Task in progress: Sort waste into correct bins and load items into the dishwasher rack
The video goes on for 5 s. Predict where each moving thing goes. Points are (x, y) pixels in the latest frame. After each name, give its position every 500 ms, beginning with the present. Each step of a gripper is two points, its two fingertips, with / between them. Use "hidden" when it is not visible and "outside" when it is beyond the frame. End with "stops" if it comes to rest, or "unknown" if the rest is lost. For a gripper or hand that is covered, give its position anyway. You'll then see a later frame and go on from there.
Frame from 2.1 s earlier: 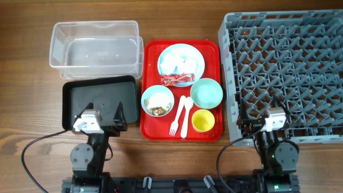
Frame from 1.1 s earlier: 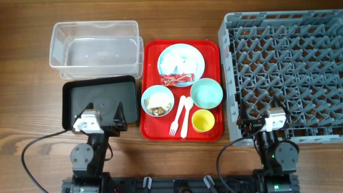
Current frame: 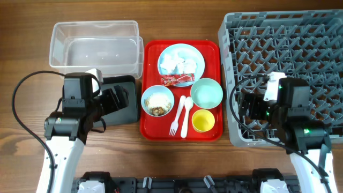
crumpled white napkin: (178, 64) (178, 64) (178, 63) (129, 37) (120, 40) (124, 52) stops
light blue plate: (181, 65) (181, 65) (181, 65) (181, 65) (181, 65) (181, 65) (181, 65) (181, 64) (178, 62) (173, 59) (173, 61)
robot's left gripper: (102, 100)/(127, 92) (142, 44)/(167, 47) (177, 66)/(183, 68) (125, 36)/(126, 36) (130, 44)/(148, 45) (116, 43)/(134, 42) (171, 66)/(186, 79) (171, 72)/(185, 86) (173, 76)/(181, 83) (173, 74)/(180, 81) (170, 76)/(180, 85)

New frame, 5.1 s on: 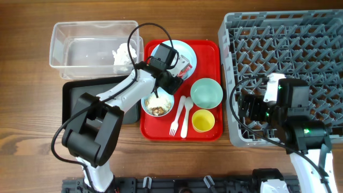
red snack wrapper: (179, 75) (175, 73) (176, 70) (166, 67) (136, 59) (105, 51) stops
light blue bowl: (158, 101) (158, 101) (158, 101) (158, 101) (158, 101) (158, 101) (158, 101) (156, 99) (115, 91) (112, 90) (109, 91)
rice and food scraps: (158, 105) (158, 105) (158, 105) (158, 105) (158, 105) (158, 105) (158, 105) (157, 102) (113, 94) (109, 105) (108, 105)
robot's left gripper: (170, 76)/(180, 85) (172, 80)/(172, 80) (166, 60)/(183, 72) (175, 70)/(176, 71) (123, 41)/(124, 41) (119, 53)/(145, 49) (171, 99)/(186, 97) (177, 96)/(177, 96) (131, 83)/(131, 83) (112, 80)/(112, 80) (103, 79)/(103, 79)

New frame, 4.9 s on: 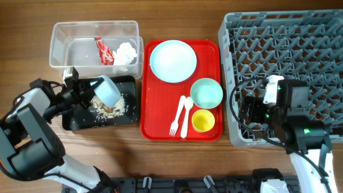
light blue bowl: (108, 91) (137, 93) (159, 97) (164, 98) stops
yellow cup: (203, 121) (203, 121) (203, 121) (202, 119) (198, 104) (199, 73) (208, 75) (242, 75) (335, 84) (340, 106) hidden
robot's left gripper: (103, 79)/(103, 79) (148, 82)/(148, 82) (173, 101)/(181, 103) (188, 113)/(203, 120) (188, 86)/(188, 86) (197, 79)/(197, 79) (197, 80)/(198, 79) (132, 81)/(147, 73) (121, 78)/(139, 70) (121, 78)/(139, 70) (116, 85)/(138, 76)
robot's right gripper: (239, 102)/(267, 105) (239, 102)/(267, 105) (239, 102)/(267, 106) (239, 102)/(267, 106) (244, 96)/(271, 103) (201, 83)/(206, 74) (202, 82)/(204, 76) (237, 71)/(253, 73) outside (339, 85)/outside (225, 62)/(249, 58)

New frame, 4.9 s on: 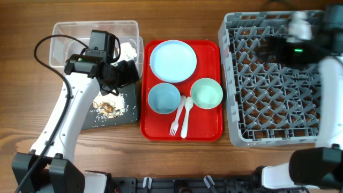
light blue bowl: (164, 98) (164, 98) (163, 98) (163, 98) (163, 98) (163, 98) (163, 98) (163, 98) (163, 98) (163, 98) (179, 83)
mint green bowl: (206, 93) (206, 93) (200, 86) hidden hidden hidden hidden (323, 53) (324, 53) stops
robot's left gripper: (116, 85)/(138, 76) (116, 85)/(138, 76) (115, 85)/(138, 76) (115, 85)/(139, 76) (115, 86)/(139, 76) (115, 86)/(139, 76) (115, 86)/(139, 76) (114, 86)/(139, 76) (114, 86)/(139, 76) (89, 99)/(113, 83) (86, 100)/(109, 84)
robot's right gripper: (256, 54)/(280, 60) (198, 86)/(217, 76) (214, 82)/(214, 82) (332, 14)/(333, 14) outside outside (305, 53)/(321, 56) (242, 95)/(242, 95) (236, 95)/(238, 95) (185, 82)/(197, 80) (181, 98)/(181, 98)

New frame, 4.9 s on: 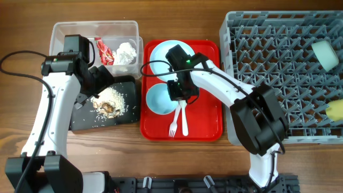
light blue plate: (173, 61) (173, 61) (173, 61) (173, 61) (173, 61) (173, 64) (233, 41) (262, 31) (261, 34) (261, 37) (260, 38)
light blue bowl: (162, 99) (245, 19) (286, 29) (296, 36) (285, 41) (281, 42) hidden hidden hidden (282, 42) (282, 42)
white plastic spoon: (184, 115) (185, 115) (185, 115) (185, 115) (185, 115) (185, 115) (185, 115) (187, 114) (189, 114) (190, 114) (202, 108)
robot's right gripper: (177, 99)/(177, 99) (276, 21)/(276, 21) (321, 26)/(322, 26) (280, 52)/(292, 49) (195, 53)/(211, 52) (195, 70)/(195, 70) (282, 15)/(282, 15) (274, 35)/(284, 35) (197, 85)/(215, 83) (185, 116)/(195, 116) (196, 111)/(198, 111)

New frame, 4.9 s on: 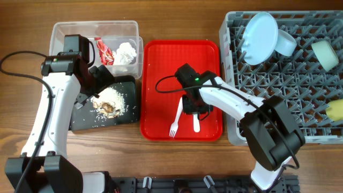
white plastic spoon: (195, 112) (231, 92) (239, 104) (238, 103) stops
white plastic fork: (177, 117) (177, 117) (177, 117) (180, 117) (182, 116) (198, 108) (222, 96) (236, 92) (236, 95) stops
robot's left gripper: (86, 100)/(110, 83) (86, 100)/(109, 83) (86, 100)/(110, 83) (86, 100)/(110, 83) (86, 100)/(110, 83) (86, 100)/(109, 83) (87, 100)/(110, 83) (119, 90)/(146, 87) (107, 109)/(135, 109) stops
robot's right gripper: (195, 111)/(197, 111) (230, 92)/(233, 92) (239, 95)/(250, 95) (176, 110)/(191, 108) (174, 127)/(181, 127) (204, 97)/(209, 97) (239, 98)/(250, 97) (217, 80)/(242, 81) (235, 103)/(265, 100) (239, 98)/(269, 94) (237, 100)/(266, 95)

